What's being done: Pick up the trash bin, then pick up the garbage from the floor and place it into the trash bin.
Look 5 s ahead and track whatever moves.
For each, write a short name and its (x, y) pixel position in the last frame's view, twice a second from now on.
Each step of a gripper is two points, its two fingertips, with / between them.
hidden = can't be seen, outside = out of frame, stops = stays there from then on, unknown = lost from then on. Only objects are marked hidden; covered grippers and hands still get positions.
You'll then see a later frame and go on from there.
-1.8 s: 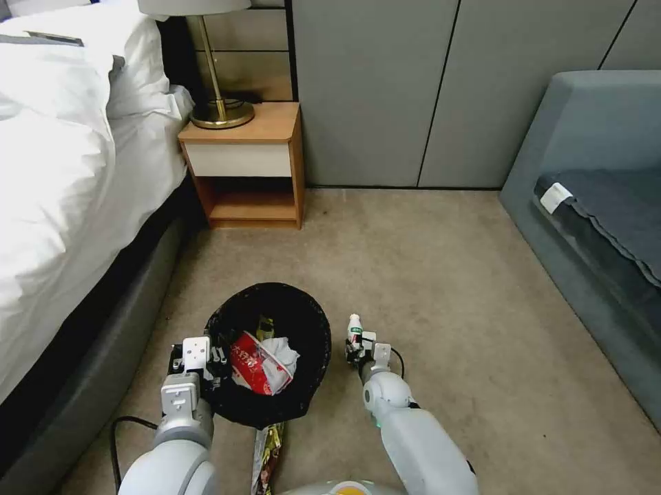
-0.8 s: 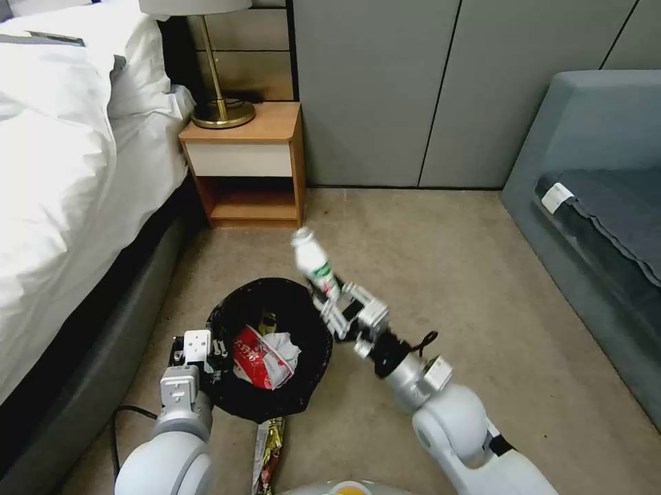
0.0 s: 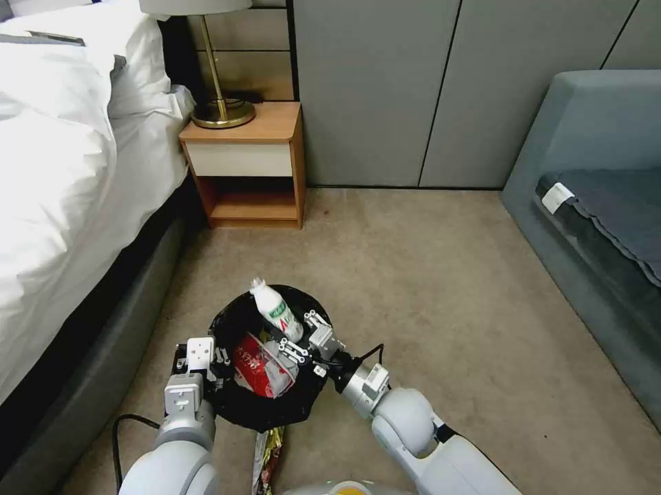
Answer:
small white bottle: (277, 310) (280, 335) stops
clear bottle with green label: hidden hidden hidden hidden hidden hidden (399, 351) (418, 356) (418, 356) (419, 352) (421, 345)
gold and silver foil wrapper: (268, 457) (268, 457) (268, 457) (270, 457) (301, 448) (332, 439) (365, 436) (379, 437) stops
robot's right gripper: (284, 304)/(265, 323) (303, 301)/(266, 339) (374, 228)/(320, 259) (442, 285)/(387, 292) (441, 278)/(387, 283) (440, 273)/(386, 280) (434, 273)/(380, 280) (445, 271)/(395, 275) (442, 313)/(404, 312) (428, 341)/(395, 340) (427, 350)/(411, 349)

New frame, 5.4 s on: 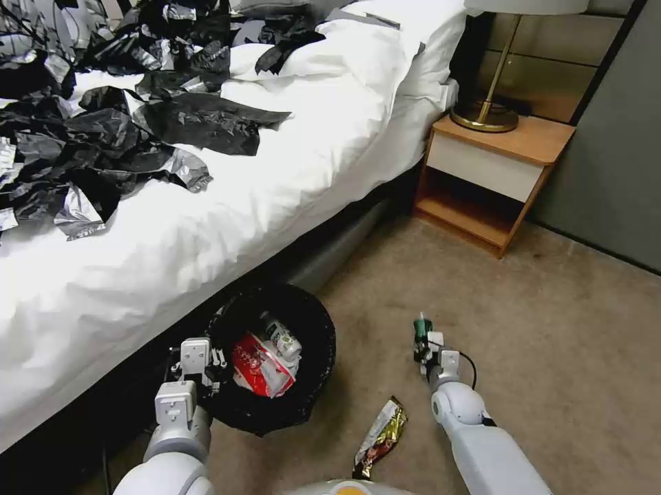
black-lined trash bin: (270, 359) (276, 363) (283, 370) (291, 380) (289, 377) (284, 370) stops
small white bottle: (281, 335) (286, 341) (293, 349) (299, 361) (297, 358) (294, 350) (290, 346) stops
clear bottle with green label: (422, 339) (355, 287) (286, 359) (281, 340) (292, 346) (312, 342) (314, 349) (316, 350) (318, 349) (317, 360) (318, 366)
gold and silver foil wrapper: (380, 437) (380, 437) (380, 437) (380, 437) (380, 437) (380, 437) (380, 437) (380, 437) (379, 395) (377, 371) (376, 369)
robot's left gripper: (212, 333)/(213, 333) (218, 336)/(218, 336) (227, 343)/(227, 343) (240, 351)/(240, 351) (233, 346)/(233, 346) (226, 340)/(226, 340) stops
robot's right gripper: (424, 336)/(417, 336) (338, 282)/(330, 289) (272, 359)/(265, 371) (279, 325)/(261, 350) (292, 317)/(261, 364) (321, 276)/(281, 326) (416, 267)/(361, 286) (408, 288)/(358, 305) (409, 286)/(359, 303) (428, 274)/(380, 281) (415, 320)/(377, 316)

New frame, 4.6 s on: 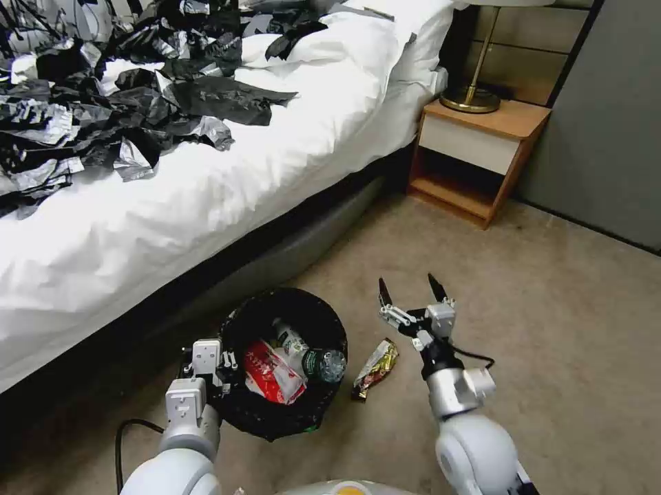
black-lined trash bin: (282, 364) (283, 366) (281, 368) (281, 369) (281, 369) (283, 370) (284, 370) (285, 371) (288, 373) stops
small white bottle: (292, 342) (292, 344) (290, 346) (290, 347) (291, 348) (292, 348) (294, 348) (296, 349) (300, 354) stops
clear bottle with green label: (317, 364) (318, 366) (316, 368) (316, 370) (316, 372) (315, 374) (315, 376) (313, 378) (311, 383) stops
gold and silver foil wrapper: (376, 369) (376, 369) (376, 369) (374, 370) (371, 363) (361, 329) (351, 295) (336, 274) (304, 308) (277, 337) (276, 348)
robot's left gripper: (225, 336)/(225, 336) (226, 339)/(226, 339) (224, 341)/(224, 341) (224, 342)/(224, 342) (223, 342)/(223, 342) (224, 340)/(224, 340) (225, 338)/(225, 338) (229, 344)/(230, 344) stops
robot's right gripper: (428, 278)/(382, 281) (413, 328)/(377, 324) (409, 350)/(375, 346) (400, 360)/(372, 358) (390, 362)/(376, 361) (388, 355)/(387, 355) (401, 311)/(401, 311) (333, 248)/(333, 248) (279, 296)/(279, 296) (277, 309)/(274, 312) (290, 303)/(265, 331)

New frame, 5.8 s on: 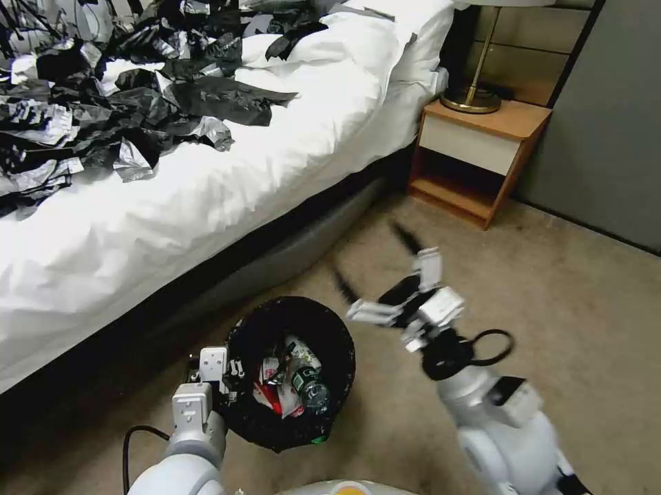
robot's right gripper: (408, 217)/(346, 253) (470, 273)/(411, 280) (441, 292)/(387, 301) (434, 291)/(381, 300) (432, 285)/(378, 294) (429, 281)/(375, 292) stops

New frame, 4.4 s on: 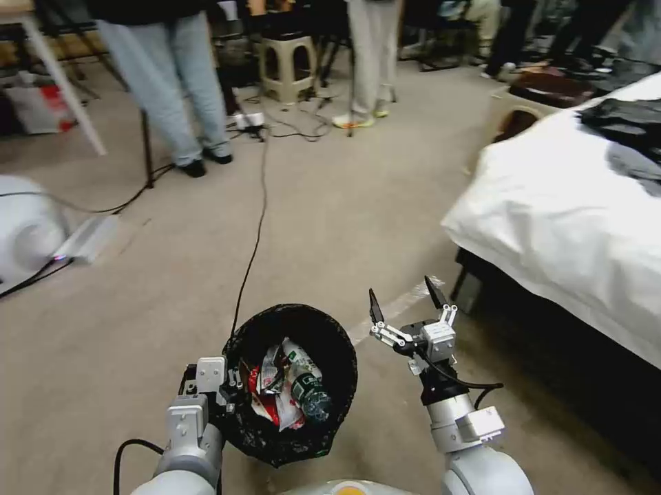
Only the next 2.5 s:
black-lined trash bin: (289, 385) (290, 384) (294, 385) (325, 389) (333, 383) (339, 381)
small white bottle: (302, 361) (303, 361) (309, 363) (350, 378) (354, 381) (357, 382)
clear bottle with green label: (309, 394) (310, 393) (315, 394) (351, 398) (353, 378) (342, 358)
gold and silver foil wrapper: (272, 371) (273, 370) (278, 371) (310, 385) (307, 378) (301, 369)
robot's left gripper: (231, 355)/(231, 355) (231, 354)/(232, 354) (239, 357)/(239, 357) (273, 369)/(273, 369) (282, 364)/(285, 363) (269, 351)/(294, 343)
robot's right gripper: (425, 280)/(372, 292) (425, 280)/(371, 293) (425, 281)/(372, 294) (427, 285)/(373, 298) (425, 289)/(371, 304) (422, 293)/(368, 309)

